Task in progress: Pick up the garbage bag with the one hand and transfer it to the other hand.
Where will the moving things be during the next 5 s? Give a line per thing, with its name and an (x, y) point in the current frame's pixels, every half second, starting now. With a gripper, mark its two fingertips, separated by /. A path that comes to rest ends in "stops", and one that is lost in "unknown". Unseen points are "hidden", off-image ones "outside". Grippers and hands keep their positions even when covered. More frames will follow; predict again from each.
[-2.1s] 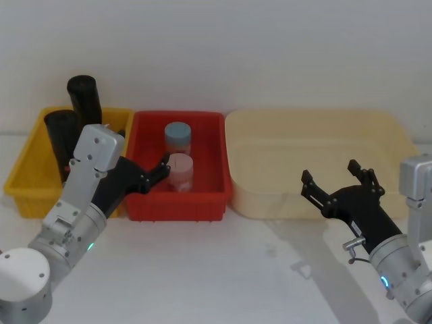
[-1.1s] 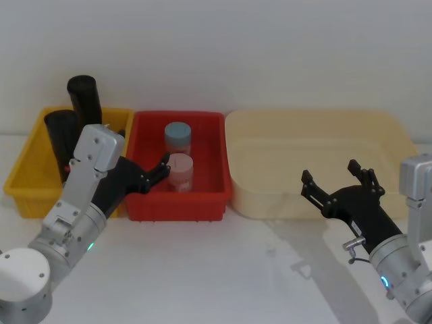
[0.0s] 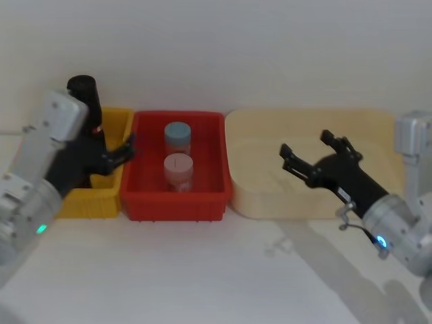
robot's left gripper: (86, 108)/(133, 135) (25, 110)/(75, 133) (18, 115)/(65, 135) (26, 120)/(72, 137) (42, 121)/(86, 135) (55, 122)/(97, 134) (56, 120)/(97, 131) stops
robot's right gripper: (282, 148)/(322, 133) (237, 125)/(273, 108) (208, 120)/(243, 101) (197, 126)/(230, 106) (192, 131)/(224, 111) (185, 139)/(216, 119) (175, 149)/(205, 129) (164, 161)/(193, 140) (160, 169)/(188, 146) (159, 174)/(186, 151) (158, 173)/(184, 150)

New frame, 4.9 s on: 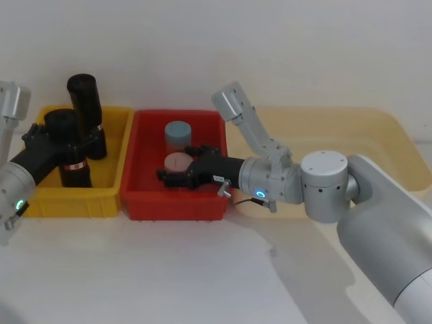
black garbage bag roll: (69, 151) (69, 151) (70, 151) (71, 151) (74, 140) (81, 115) (127, 66) (202, 50) (246, 62) (281, 80) (283, 84)
pink-lidded jar: (179, 173) (179, 173) (178, 174) (178, 174) (178, 167) (178, 149) (216, 102) (280, 78) (328, 90) (371, 109) (363, 151)
robot's left gripper: (56, 119)/(98, 130) (56, 119)/(98, 130) (59, 120)/(96, 130) (67, 122)/(88, 127) (69, 121)/(88, 126) (76, 88)/(97, 95) (122, 23)/(143, 31) (203, 11)/(223, 19) (274, 35)/(292, 42) (285, 47)/(302, 55) (287, 51)/(305, 59)
robot's right gripper: (158, 173)/(185, 150) (160, 171)/(181, 152) (161, 169)/(179, 153) (161, 169)/(178, 153) (162, 169)/(179, 153) (161, 142)/(179, 126) (201, 86)/(223, 70) (266, 62)/(291, 47) (336, 73)/(365, 60) (357, 94)/(386, 83) (353, 104)/(395, 89)

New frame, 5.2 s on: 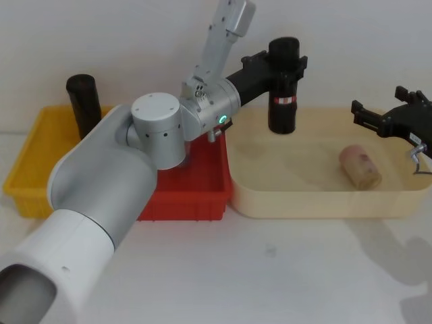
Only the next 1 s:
black garbage bag roll: (283, 86) (279, 120) (277, 141)
robot's left gripper: (287, 51)/(307, 60) (279, 49)/(315, 65) (279, 49)/(316, 65)

